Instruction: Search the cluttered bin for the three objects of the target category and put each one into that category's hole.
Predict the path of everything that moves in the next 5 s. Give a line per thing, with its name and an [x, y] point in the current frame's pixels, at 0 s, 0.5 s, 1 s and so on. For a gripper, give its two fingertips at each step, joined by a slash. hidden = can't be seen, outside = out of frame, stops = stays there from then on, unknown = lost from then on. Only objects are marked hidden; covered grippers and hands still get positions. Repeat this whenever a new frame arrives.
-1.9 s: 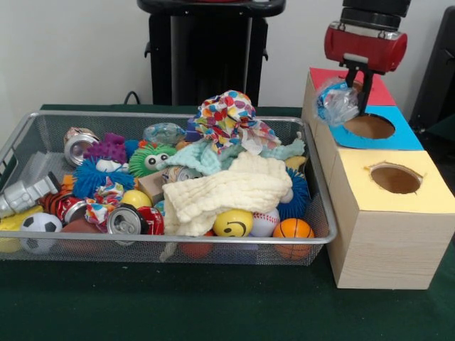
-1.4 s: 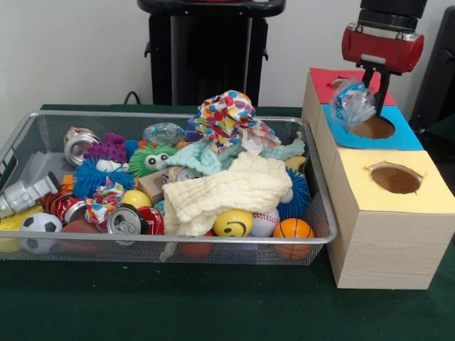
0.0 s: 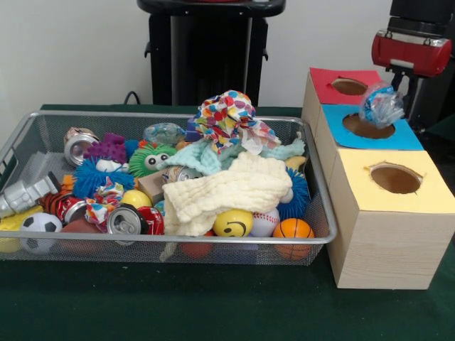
crumpled clear and blue plastic: [382, 105] [374, 112] [365, 119] [363, 118] [364, 117] hidden hidden hidden hidden hidden hidden
gripper: [394, 113]/[392, 113] [384, 116]/[376, 114] [380, 117]/[356, 109] [379, 112]/[354, 104] [385, 104]/[361, 96] [401, 88]/[376, 81] [389, 78]/[364, 71] [298, 72]/[279, 64] [248, 81]/[232, 72] [210, 100]/[194, 91] [186, 97]/[171, 88]

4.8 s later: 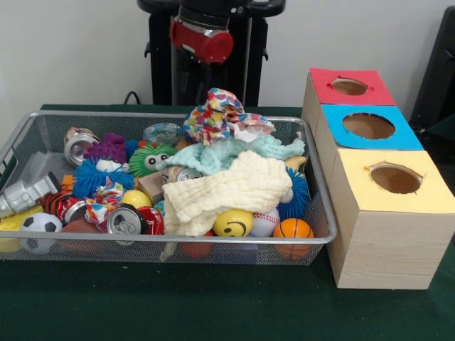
gripper: [194, 100]/[179, 90] [177, 95]/[163, 86] [172, 95]/[157, 86] [176, 104]/[161, 96] [184, 107]/[169, 99] [177, 116]/[161, 108] [160, 140]/[145, 131] [162, 143]/[147, 135] [176, 135]/[160, 125] [172, 133]/[156, 123] [166, 133]/[151, 123]

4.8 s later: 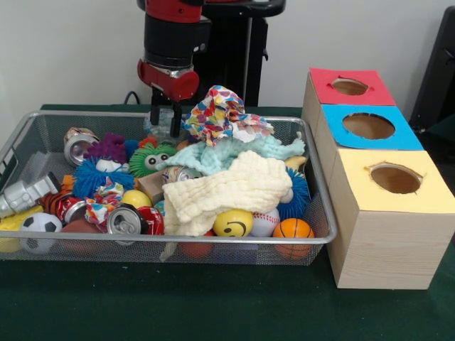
crumpled clear and blue plastic: [164, 126] [164, 126] [165, 126] [165, 129] [165, 129] [164, 129] [166, 129] [170, 131] [173, 132] [174, 139] [177, 140]
gripper: [168, 133]/[153, 124] [165, 132]/[149, 123] [156, 130]/[141, 121] [138, 122]/[123, 113] [142, 125]/[127, 117] [158, 123]/[143, 115] [167, 120]/[152, 113] [174, 125]/[159, 117] [177, 126]/[162, 118] [168, 140]/[153, 132] [170, 165]/[154, 158]

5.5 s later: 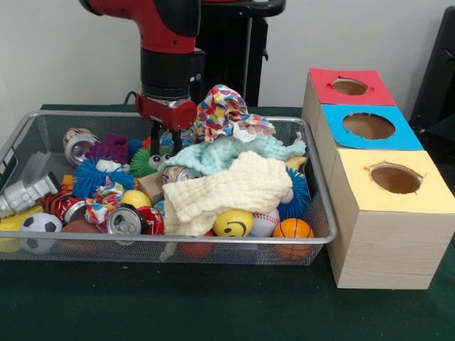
crumpled polka-dot paper: [230, 117] [229, 115] [228, 116] [227, 116] [228, 116] [233, 116] [243, 117] [245, 117] [243, 112] [240, 112] [238, 112]
gripper: [170, 165]/[154, 157] [172, 152]/[157, 144] [164, 132]/[149, 124] [169, 133]/[154, 125] [180, 136]/[164, 129] [192, 137]/[175, 130] [213, 143]/[195, 137] [207, 143]/[189, 136] [201, 136]/[184, 127] [195, 135]/[178, 124] [192, 136]/[175, 125]

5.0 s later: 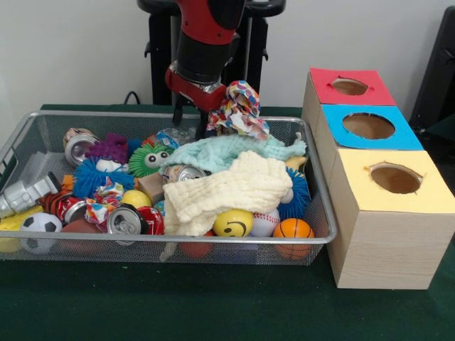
crumpled clear and blue plastic: [175, 139] [161, 143] [153, 146] [154, 146] [154, 146] [154, 146] [151, 146] [146, 147] [145, 148] [139, 144] [136, 140]
gripper: [192, 136]/[175, 125] [173, 146]/[158, 136] [172, 147]/[157, 137] [175, 148]/[160, 139] [177, 147]/[161, 136] [175, 147]/[161, 135] [171, 147]/[157, 135] [163, 150]/[149, 137] [161, 150]/[147, 137] [160, 151]/[146, 138] [156, 150]/[153, 146]

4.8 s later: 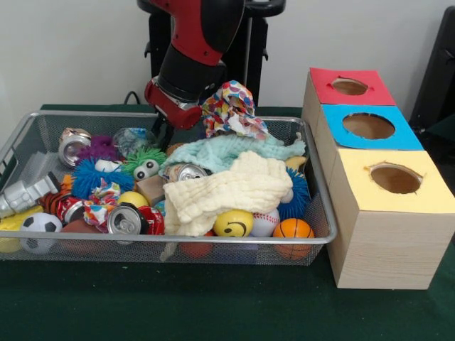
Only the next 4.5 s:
crumpled clear and blue plastic: [134, 141] [139, 137] [137, 133] [133, 128] [132, 127] [149, 118] [164, 96] [183, 87] [227, 84] [267, 86]
gripper: [154, 150]/[148, 144] [156, 150]/[152, 146] [155, 144]/[152, 140] [149, 130]/[146, 127] [151, 131]/[147, 128] [170, 118]/[167, 116] [185, 97]/[181, 95] [206, 88]/[201, 86] [251, 83]/[246, 82] [290, 81]/[285, 80]

